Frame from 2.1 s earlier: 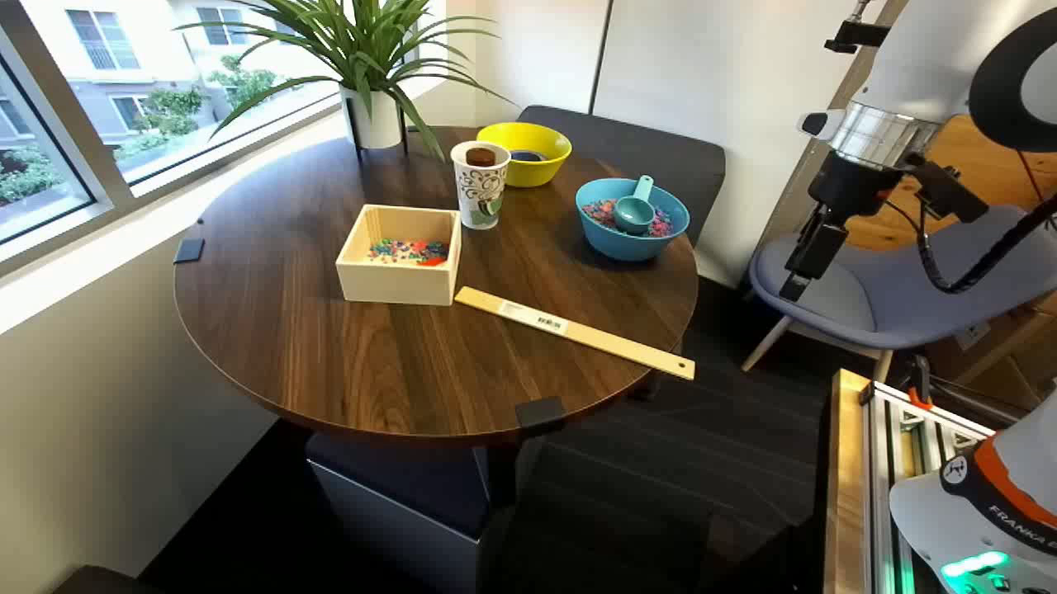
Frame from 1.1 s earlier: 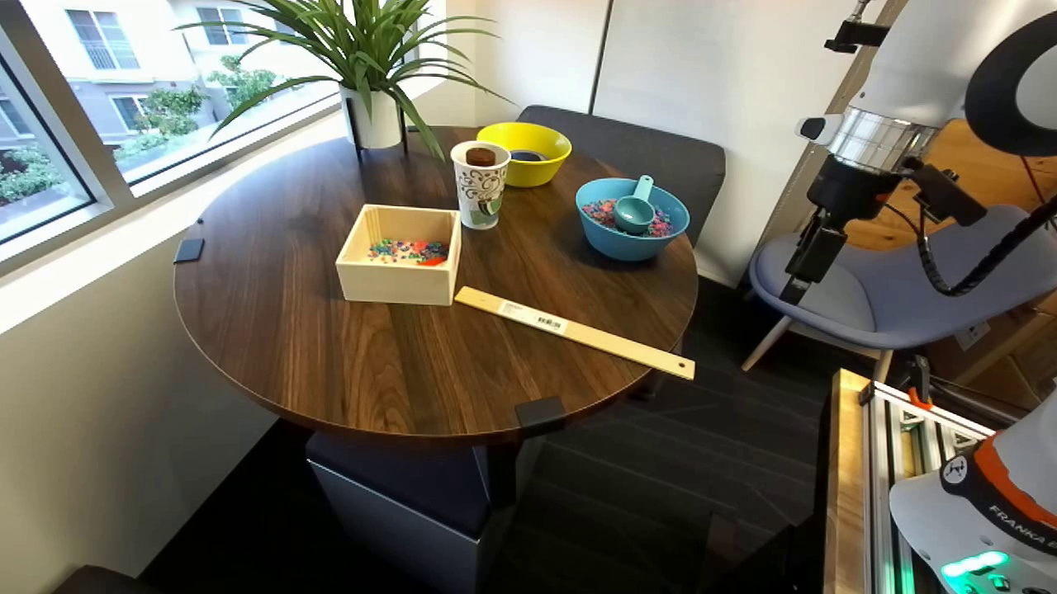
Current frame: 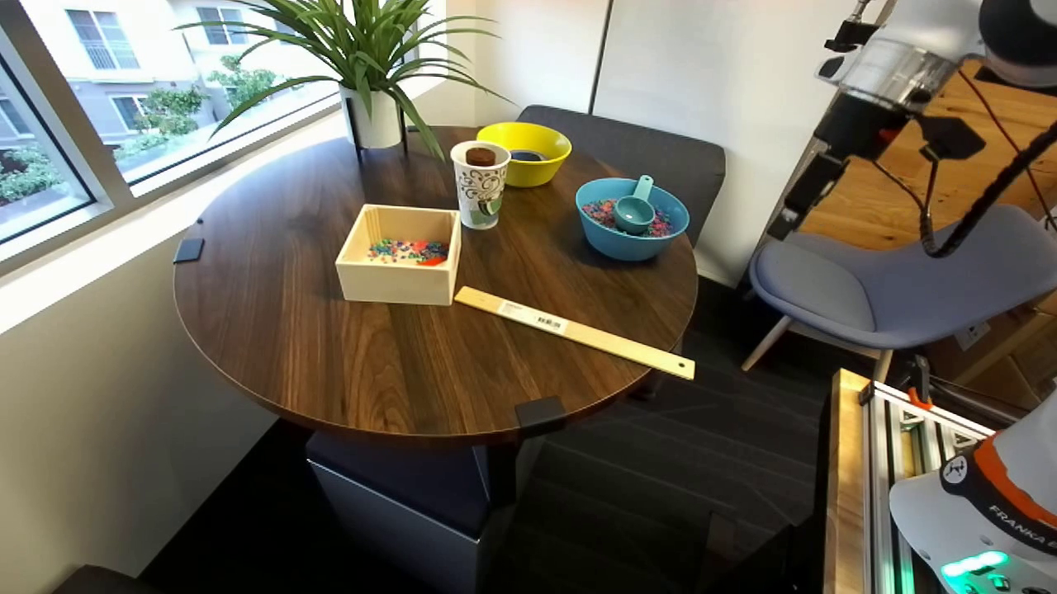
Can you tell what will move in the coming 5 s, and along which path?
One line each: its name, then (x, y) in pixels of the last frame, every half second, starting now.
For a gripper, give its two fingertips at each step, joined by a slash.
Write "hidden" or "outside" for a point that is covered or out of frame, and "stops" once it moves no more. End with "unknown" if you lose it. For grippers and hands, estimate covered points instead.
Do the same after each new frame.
gripper: (786, 228)/(775, 239) (751, 139)/(718, 120) (743, 136)/(705, 111) (706, 132)/(670, 107) (673, 122)/(633, 118) (681, 141)/(636, 138) (683, 173)/(637, 170) (681, 182)/(635, 171) (675, 183)/(630, 170) (663, 199)/(623, 185) (662, 204)/(625, 180)

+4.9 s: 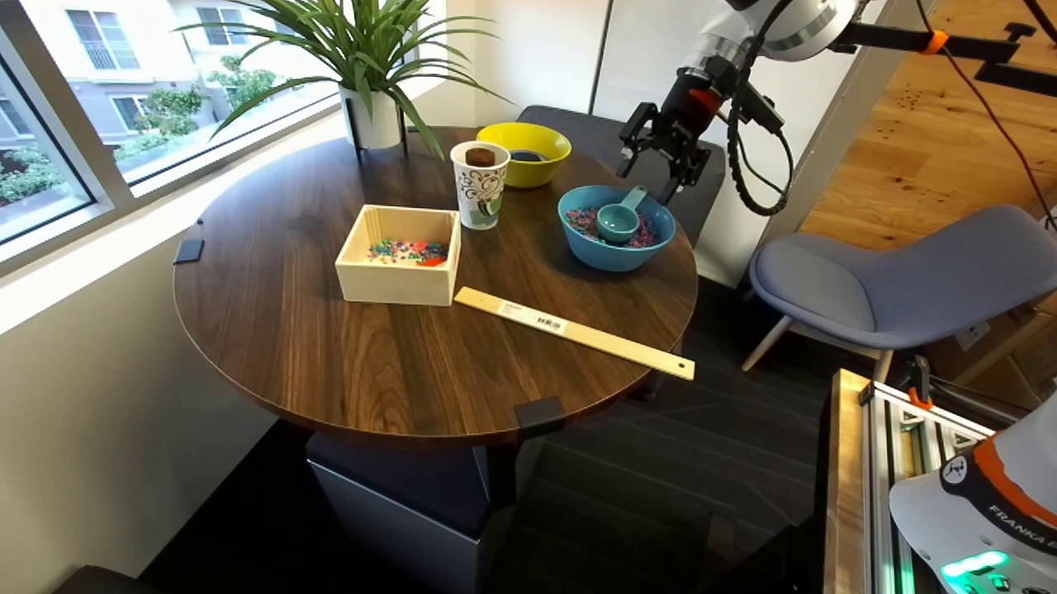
gripper: (661, 204)/(623, 181) (667, 203)/(630, 178) (671, 186)/(637, 162) (658, 194)/(625, 170) (644, 212)/(614, 185) (638, 224)/(612, 194) (636, 216)/(614, 189) (630, 208)/(611, 178) (629, 208)/(610, 177) (629, 207)/(610, 177) (625, 197)/(613, 178)

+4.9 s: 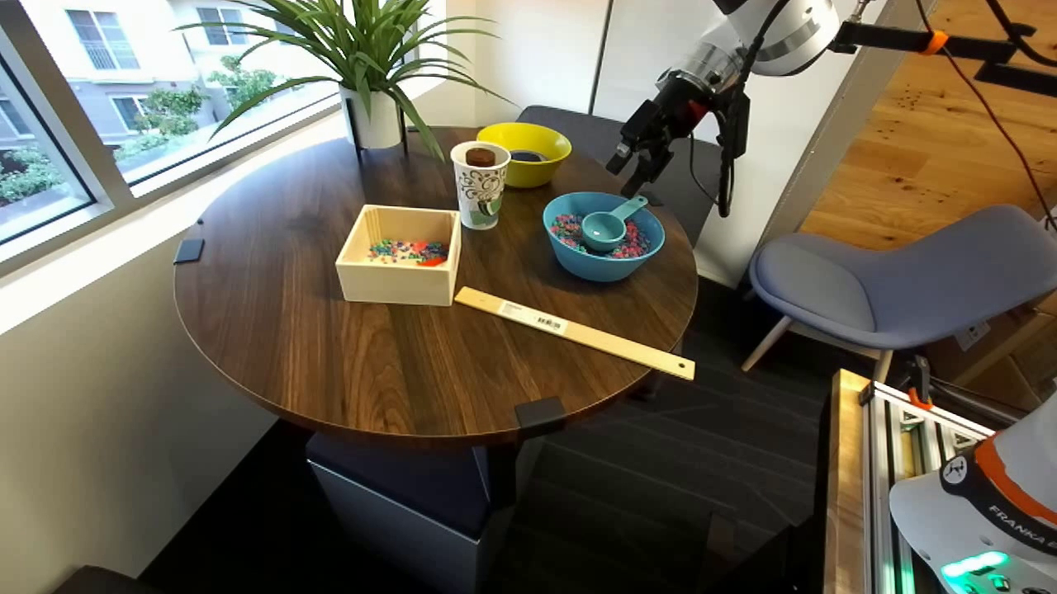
gripper: (625, 197)/(612, 176) (621, 200)/(613, 185) (625, 195)/(615, 180) (643, 212)/(631, 202) (640, 216)/(628, 203) (637, 202)/(624, 181) (642, 205)/(626, 181) (639, 215)/(622, 192) (650, 215)/(634, 190) (663, 211)/(649, 180) (648, 217)/(634, 186)

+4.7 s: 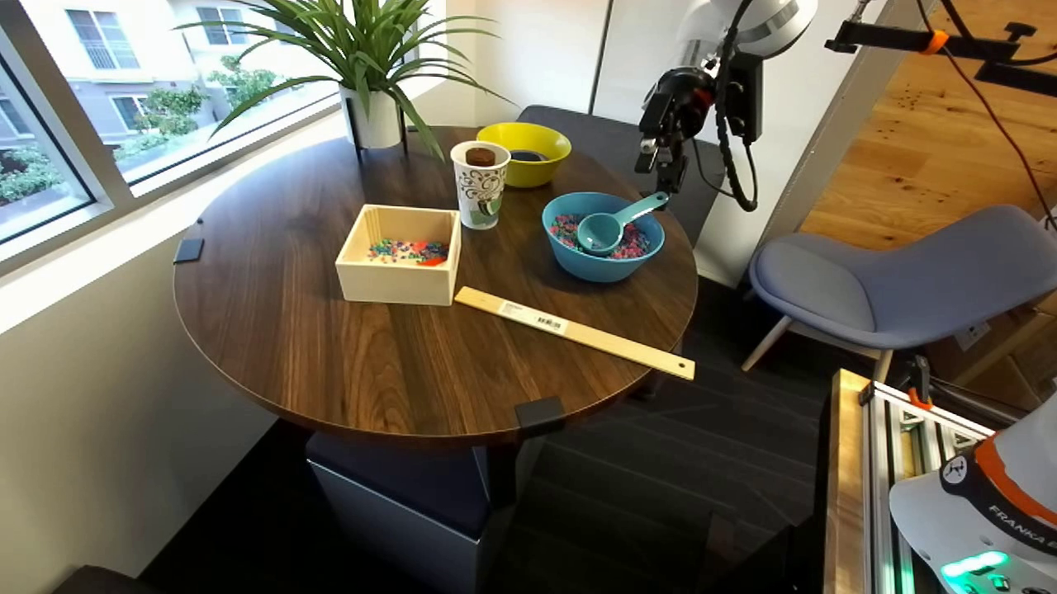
teal measuring scoop: (611, 226) (616, 234) (617, 234) (619, 234) (619, 233) (625, 231) (626, 220) (641, 169) (647, 159) (649, 163) (651, 167)
gripper: (658, 211)/(644, 178) (636, 223)/(622, 198) (635, 223)/(624, 206) (635, 220)/(638, 206) (641, 233)/(651, 224) (649, 244)/(652, 242) (650, 238)/(651, 238) (666, 182)/(667, 182) (673, 172)/(674, 171) (683, 182)/(684, 183) (683, 185)/(685, 186)

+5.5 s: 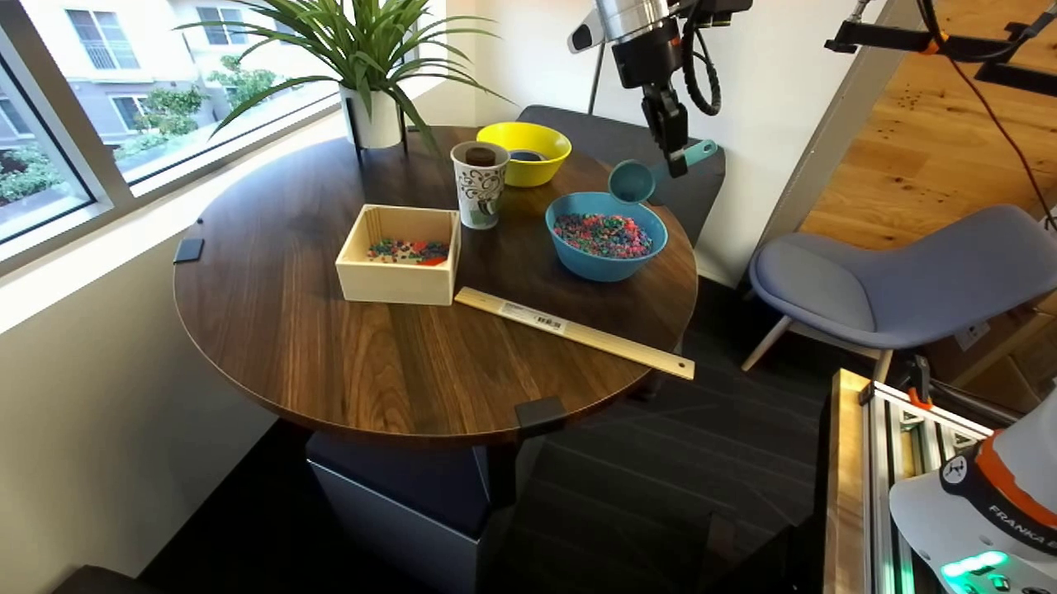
blue bowl of colorful beads: (606, 236) (606, 236) (605, 235) (605, 234) (604, 234) (613, 245) (619, 250) (624, 254) stops
teal measuring scoop: (652, 172) (629, 175) (628, 189) (629, 205) (635, 221) (638, 238) (644, 248) (649, 257) (647, 259) (645, 259) (643, 237)
gripper: (679, 172)/(680, 174) (654, 171)/(656, 173) (628, 187)/(629, 190) (639, 196)/(641, 199) (655, 209)/(658, 211) (660, 228)/(663, 229) (679, 247)/(681, 248) (684, 259)/(687, 258) (685, 267)/(687, 266) (681, 268)/(683, 266) (678, 247)/(680, 245)

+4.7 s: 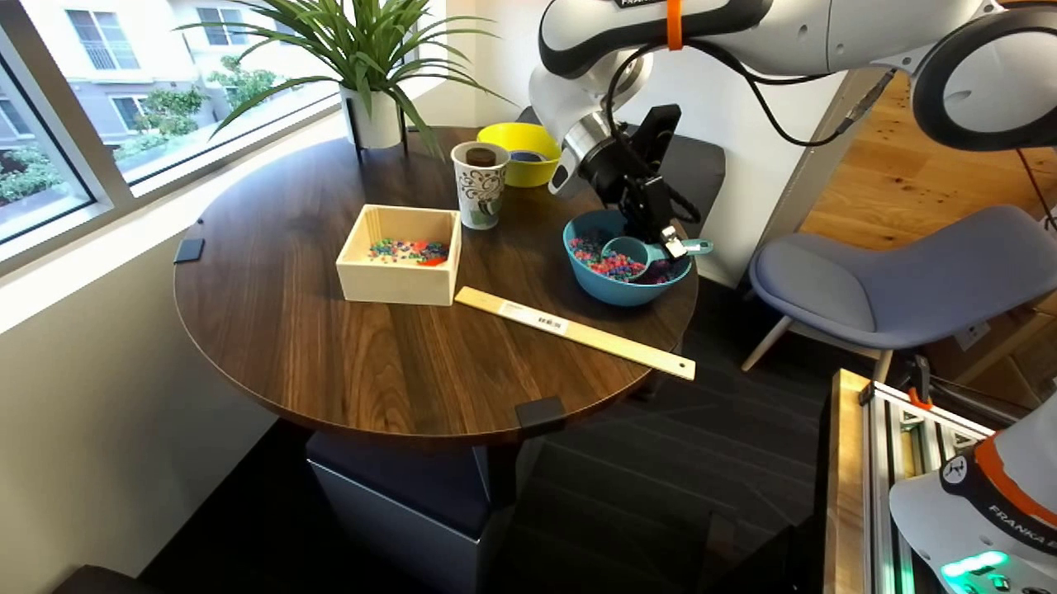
teal measuring scoop: (644, 256) (643, 221) (636, 200) (627, 186) (618, 172) (602, 170) (586, 167) (575, 150) (557, 135) (540, 132) (533, 130)
gripper: (679, 261)/(681, 259) (677, 231)/(679, 229) (677, 217)/(679, 214) (667, 208)/(669, 205) (645, 187)/(646, 183) (612, 180)/(613, 176) (603, 183)/(603, 179) (594, 167)/(594, 163) (569, 151)/(569, 147) (548, 148)/(547, 144) (535, 142)/(534, 138)

